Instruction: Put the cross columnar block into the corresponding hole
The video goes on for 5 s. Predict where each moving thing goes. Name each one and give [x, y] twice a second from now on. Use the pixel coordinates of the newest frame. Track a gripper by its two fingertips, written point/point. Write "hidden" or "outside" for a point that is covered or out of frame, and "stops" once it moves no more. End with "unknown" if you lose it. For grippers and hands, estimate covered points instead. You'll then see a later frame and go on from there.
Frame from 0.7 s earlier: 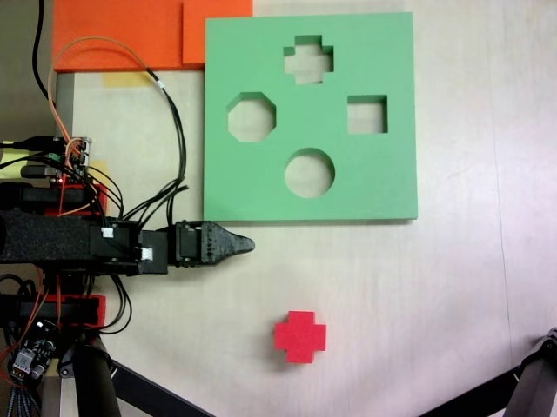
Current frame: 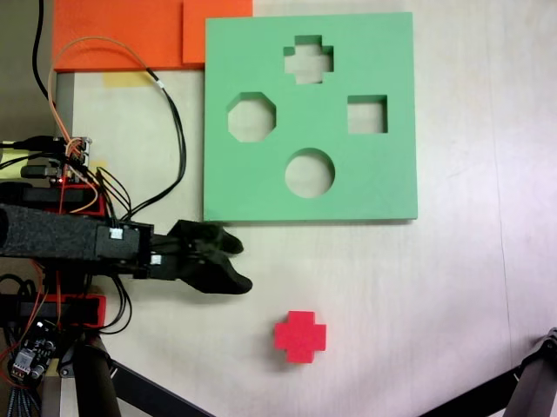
red cross-shaped block: [300, 336] [300, 336] [300, 336] [300, 336] [300, 335] [286, 313] [279, 195] [288, 119] [303, 62] [310, 52] [308, 54]
black robot gripper: [241, 248]/[251, 285] [256, 278]/[259, 321] [272, 297]/[271, 347] [290, 303]/[286, 361] [301, 309]/[295, 363] [288, 295]/[283, 338] [269, 181]/[263, 227] [275, 106]/[268, 153] [291, 49]/[285, 96] [298, 40]/[294, 86] [295, 40]/[292, 87]

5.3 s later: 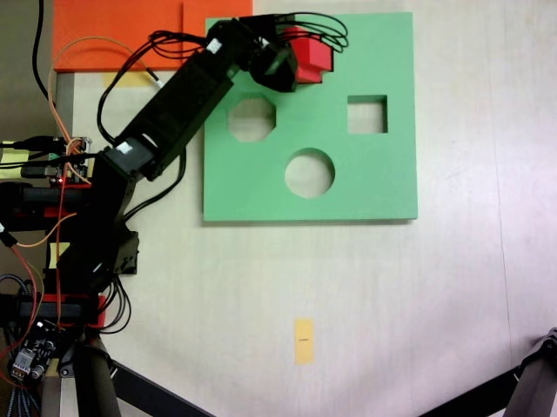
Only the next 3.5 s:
black robot gripper: [292, 41]/[290, 88] [300, 37]/[297, 83] [312, 36]/[309, 89] [319, 111]/[321, 155] [326, 185]/[333, 222] [329, 254]/[335, 274] [264, 273]/[265, 275] [252, 266]/[252, 268]

